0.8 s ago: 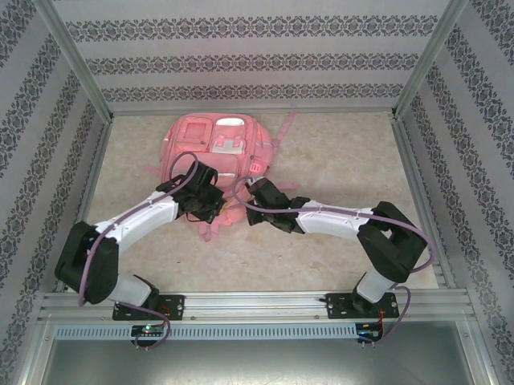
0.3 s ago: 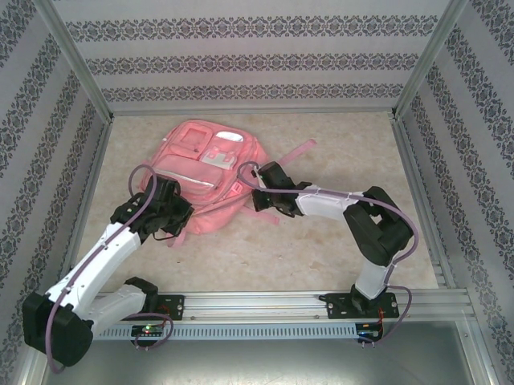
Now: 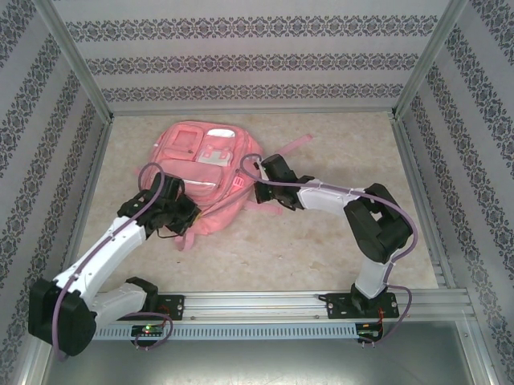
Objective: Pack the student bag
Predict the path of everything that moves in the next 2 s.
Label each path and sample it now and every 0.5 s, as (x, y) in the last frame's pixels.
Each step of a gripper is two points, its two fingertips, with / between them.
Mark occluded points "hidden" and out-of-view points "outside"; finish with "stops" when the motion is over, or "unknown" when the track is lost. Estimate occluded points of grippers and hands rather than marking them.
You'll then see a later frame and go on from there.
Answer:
pink backpack: (203, 176) (222, 174) stops
robot's left gripper: (198, 215)/(198, 214) (238, 210)/(248, 202) (199, 179)/(227, 166) (131, 189)/(158, 179) (142, 186)/(169, 182)
robot's right gripper: (260, 187)/(261, 187) (288, 165)/(302, 164) (319, 162)/(349, 165) (338, 173)/(367, 176) (340, 174)/(368, 177)

